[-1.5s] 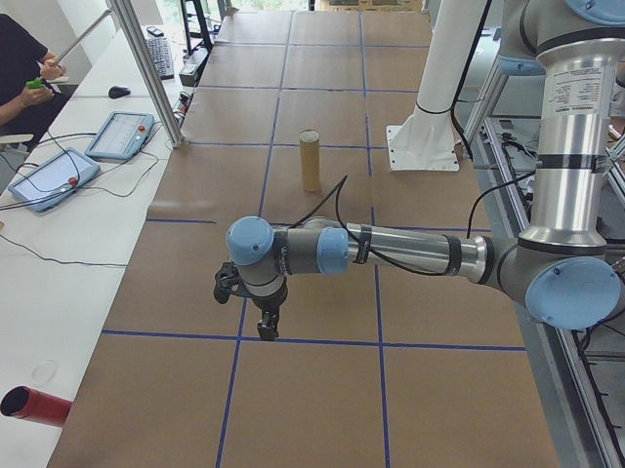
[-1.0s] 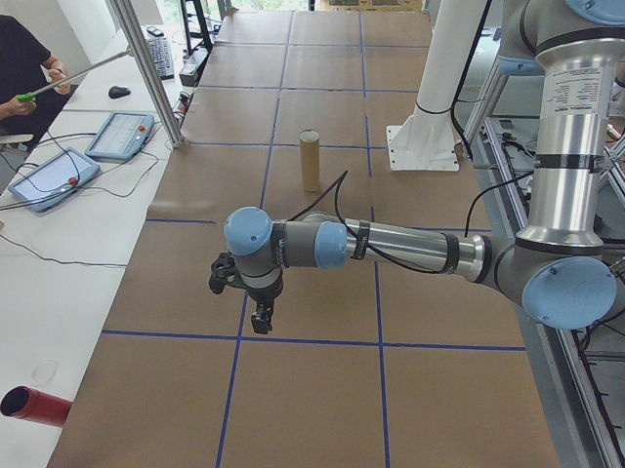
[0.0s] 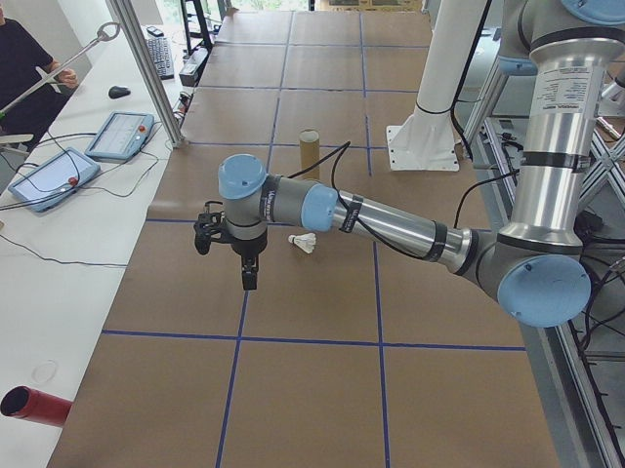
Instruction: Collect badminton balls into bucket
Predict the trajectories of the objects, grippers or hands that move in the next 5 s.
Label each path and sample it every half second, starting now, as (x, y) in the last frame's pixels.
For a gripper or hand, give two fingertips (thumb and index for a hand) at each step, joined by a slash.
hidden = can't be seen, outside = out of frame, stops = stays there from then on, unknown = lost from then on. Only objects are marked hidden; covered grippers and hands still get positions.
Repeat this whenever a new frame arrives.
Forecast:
black robot gripper: (249, 289)/(251, 279) (269, 276)/(270, 264) (289, 263)/(289, 250) (309, 251)/(308, 235) (312, 243)/(308, 230) (313, 245)/(308, 232) (313, 250)/(308, 236) (313, 250)/(307, 237) (312, 248)/(306, 239) stops
hand on the right: (62, 72)/(58, 78) (79, 56)/(78, 61) (96, 40)/(98, 44) (112, 24)/(118, 26) (110, 23)/(116, 24) (109, 20)/(116, 20) (109, 18)/(117, 17) stops

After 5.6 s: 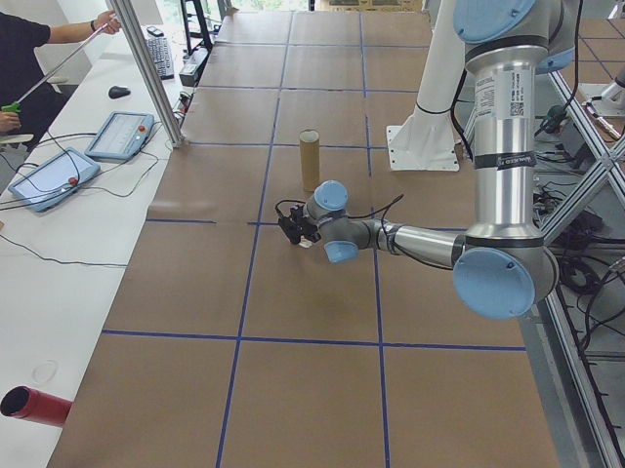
white shuttlecock: (305, 240) (307, 236) (298, 222) (287, 206) (276, 191) (265, 149) (266, 123) (277, 113) (287, 103) stops
reacher tool with green handle: (61, 64) (61, 64) (68, 96) (76, 131) (84, 165) (89, 169) stops
black robot gripper: (311, 242)/(308, 238) (314, 238)/(310, 234) (303, 223)/(301, 219) (291, 206)/(291, 202) (279, 190)/(280, 186) (266, 146)/(268, 142) (267, 119)/(269, 116) (279, 110)/(280, 107) (291, 102)/(291, 99) stops
hand on the left: (17, 114)/(20, 124) (17, 114)/(20, 124) (30, 109)/(35, 121) (46, 104)/(51, 117) (61, 98)/(68, 113) (72, 98)/(80, 115) (72, 102)/(79, 117) (65, 108)/(67, 118) (59, 113)/(56, 119) stops
hand on the right: (108, 16)/(116, 13) (108, 16)/(116, 14) (97, 40)/(101, 41) (84, 66)/(85, 69) (71, 92)/(69, 98) outside outside outside outside outside outside

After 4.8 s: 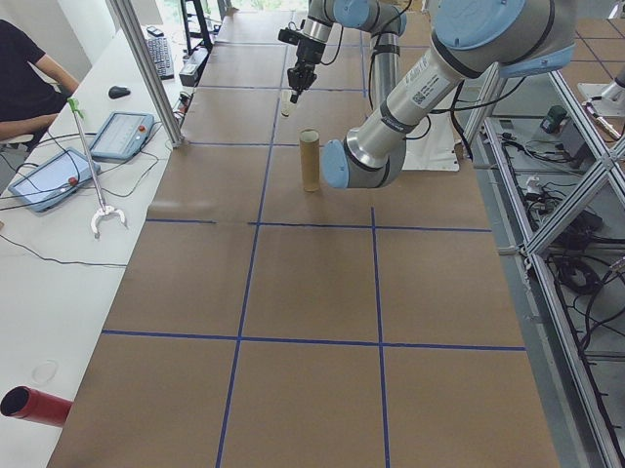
white shuttlecock: (287, 103) (287, 107) (287, 111) (291, 113) (295, 115) (299, 117) (302, 123) (306, 130) (309, 136) stops
black robot gripper: (294, 103)/(292, 99) (294, 107)/(293, 104) (295, 110)/(293, 107) (298, 112)/(297, 109) (302, 113)/(300, 111) (305, 114)/(303, 112) (309, 114)/(302, 114) (313, 115)/(302, 115) (316, 115)/(301, 116) (306, 112)/(287, 113) (297, 109)/(274, 111)

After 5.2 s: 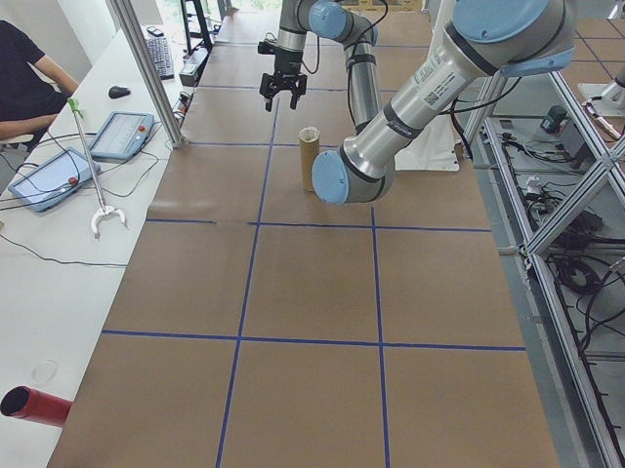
black robot gripper: (293, 108)/(269, 110) (265, 142)/(250, 140) (237, 175)/(230, 170) (230, 224)/(228, 216) (239, 286)/(240, 277) (249, 349)/(253, 338) (251, 359)/(254, 349) (255, 359)/(259, 349) (262, 361)/(265, 351) (268, 364)/(271, 353) (274, 366)/(276, 355)
hand on the left: (59, 113)/(56, 119) (59, 113)/(56, 119) (59, 113)/(56, 119) (59, 113)/(56, 119) (59, 113)/(56, 119) (59, 113)/(56, 119) (61, 110)/(58, 116) (63, 106)/(59, 114) (66, 101)/(63, 109) (70, 95)/(67, 102) (73, 90)/(72, 98)

